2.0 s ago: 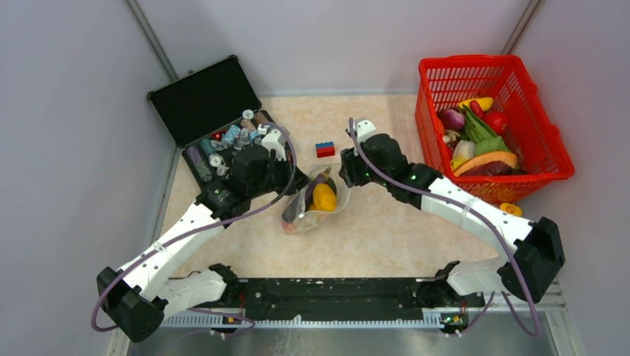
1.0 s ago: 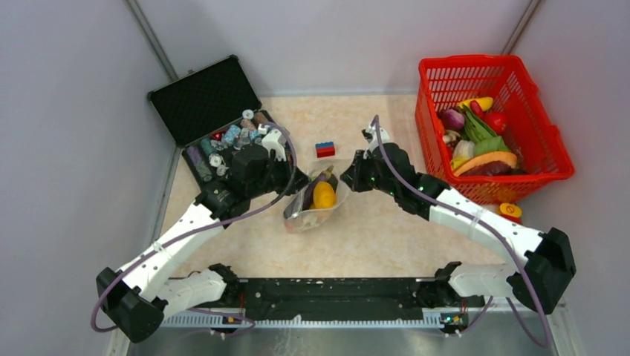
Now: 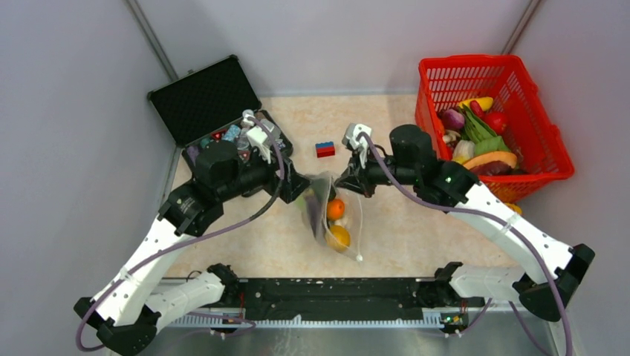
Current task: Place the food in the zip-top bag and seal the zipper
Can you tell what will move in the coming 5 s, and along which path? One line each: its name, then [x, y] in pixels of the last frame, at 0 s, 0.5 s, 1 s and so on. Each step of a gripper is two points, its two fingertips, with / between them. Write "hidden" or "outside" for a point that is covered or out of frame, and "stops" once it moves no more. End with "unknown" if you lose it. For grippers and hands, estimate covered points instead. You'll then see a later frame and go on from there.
clear zip-top bag with toy food: [331, 215] [353, 233] [356, 228] [356, 227] [356, 225] [353, 223] [347, 216] [340, 209] [334, 204] stops
robot's left gripper: [289, 164]/[312, 180] [308, 179]/[318, 208] [316, 189]/[324, 216] [324, 186]/[330, 207] [326, 191]/[331, 216] [333, 197]/[336, 206] [328, 195]/[328, 195] [316, 190]/[316, 190] [309, 185]/[309, 185] [301, 186]/[301, 186] [303, 185]/[303, 185]
robot's right gripper: [335, 183]/[335, 183] [340, 202]/[340, 201] [336, 202]/[336, 201] [332, 200]/[332, 200] [333, 197]/[332, 197] [331, 195]/[331, 195] [345, 166]/[355, 143] [377, 186]/[391, 168] [379, 194]/[390, 176] [372, 199]/[383, 182] [368, 199]/[370, 193]

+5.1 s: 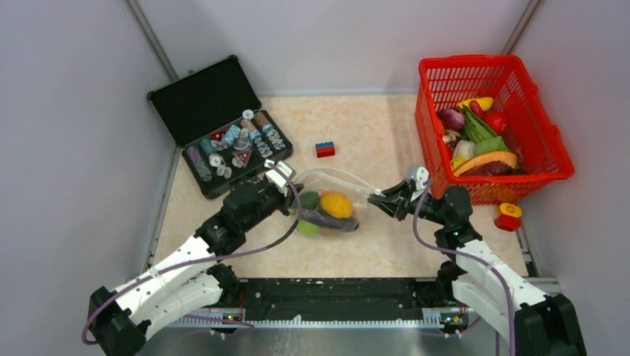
robot's left gripper: [303, 185]/[303, 185] [300, 182]/[307, 188] [294, 162]/[316, 185] [334, 174]/[343, 204] [357, 175]/[360, 204] [373, 187]/[373, 203] [379, 192]/[379, 200] [374, 199]/[373, 205] [373, 199]/[373, 200] [367, 197]/[367, 198] [367, 197]/[367, 198]

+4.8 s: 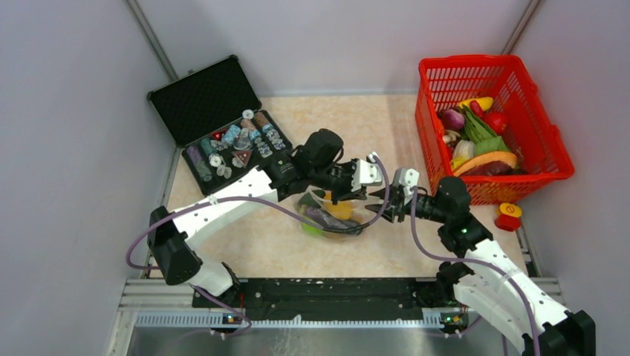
robot's left gripper: [366, 197]/[366, 198] [367, 196]/[367, 197] [366, 195]/[366, 196] [362, 193]/[362, 194] [359, 190]/[359, 191] [351, 187]/[351, 188] [345, 185]/[346, 186] [336, 182]/[337, 183] [324, 182]/[325, 183] [316, 179]/[316, 180] [305, 176]/[305, 177]
robot's right gripper: [365, 204]/[368, 195] [365, 197]/[365, 194] [366, 196]/[366, 196] [366, 195]/[366, 195] [368, 194]/[369, 194] stops

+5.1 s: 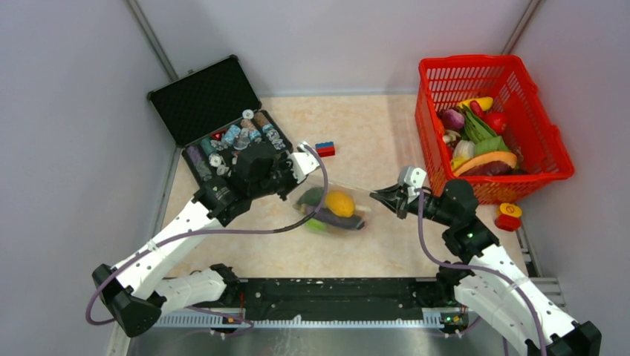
clear zip-top bag with toy food: [332, 207] [332, 207] [331, 207] [329, 207] [324, 201] [317, 188] [318, 180] [318, 180] [319, 181] [321, 184] [320, 187]
robot's left gripper: [303, 175]/[303, 176] [294, 176]/[294, 177] [282, 179]/[283, 180] [276, 178]/[277, 179] [265, 175]/[266, 177] [263, 166]/[276, 181] [257, 154]/[287, 162] [265, 184]/[290, 181] [287, 199]/[307, 197] [291, 207]/[309, 206] [278, 187]/[301, 186]
robot's right gripper: [371, 192]/[371, 191] [372, 192]/[372, 192] [371, 193]/[371, 192] [371, 193]/[371, 193] [371, 192]/[371, 192] [369, 189]/[372, 183] [359, 171]/[366, 166] [341, 173]/[354, 178] [331, 177]/[343, 183] [338, 195]/[349, 199] [340, 173]/[357, 178]

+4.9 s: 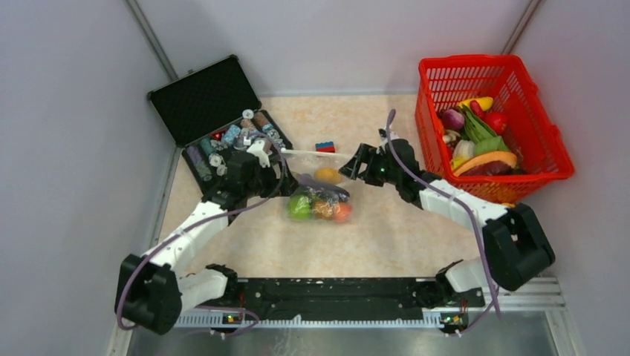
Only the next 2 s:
robot's left gripper: [276, 186]/[299, 185] [289, 202]/[309, 201] [294, 210]/[310, 211] [260, 181]/[285, 179] [225, 151]/[256, 144]
robot's right gripper: [340, 171]/[358, 175] [333, 188]/[347, 193] [342, 206]/[354, 209] [364, 176]/[384, 172] [400, 116]/[435, 114]

